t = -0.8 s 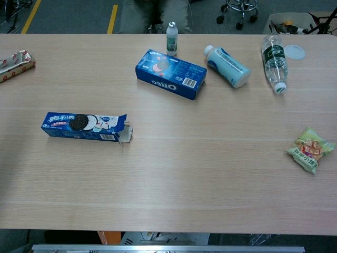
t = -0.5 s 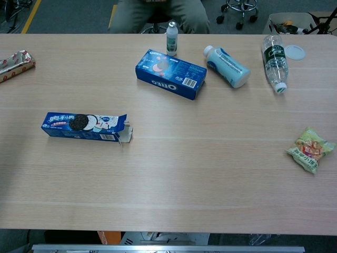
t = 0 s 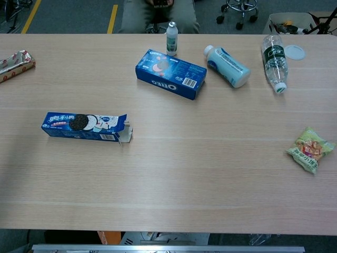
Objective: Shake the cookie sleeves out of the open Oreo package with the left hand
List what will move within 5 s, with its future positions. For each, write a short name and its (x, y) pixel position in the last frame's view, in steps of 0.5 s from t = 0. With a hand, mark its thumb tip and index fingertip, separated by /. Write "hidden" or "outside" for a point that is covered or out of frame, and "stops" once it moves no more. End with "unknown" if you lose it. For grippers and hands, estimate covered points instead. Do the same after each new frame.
open long blue Oreo box: (85, 127) (85, 127) (85, 127) (85, 127) (85, 127) (85, 126) (85, 123) (83, 115) (78, 108) (71, 94) (66, 84)
dark blue cookie sleeve: hidden hidden hidden hidden hidden hidden hidden hidden (122, 130) (134, 129) (133, 134)
dark blue cookie sleeve: hidden hidden hidden hidden hidden hidden hidden hidden hidden (113, 116) (107, 133)
left robot hand: outside (29, 126)/(48, 75) (52, 135)/(73, 91) (53, 135)/(73, 94) (51, 136)/(72, 103) (53, 135)/(67, 111) (55, 131)/(64, 109) (51, 117)/(62, 97) (41, 108)/(55, 89) (32, 95)/(46, 74) (26, 84)/(38, 63)

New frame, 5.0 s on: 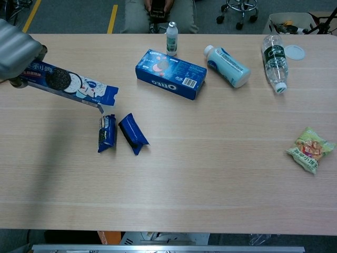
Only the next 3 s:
open long blue Oreo box: (66, 84) (69, 83) (68, 93) (76, 101) (83, 104) stops
left robot hand: (26, 84)/(38, 63) (35, 87)/(43, 64) (38, 103)/(42, 79) (47, 111)/(53, 80) (47, 104)/(55, 60) (26, 101)/(31, 48) (7, 104)/(9, 47)

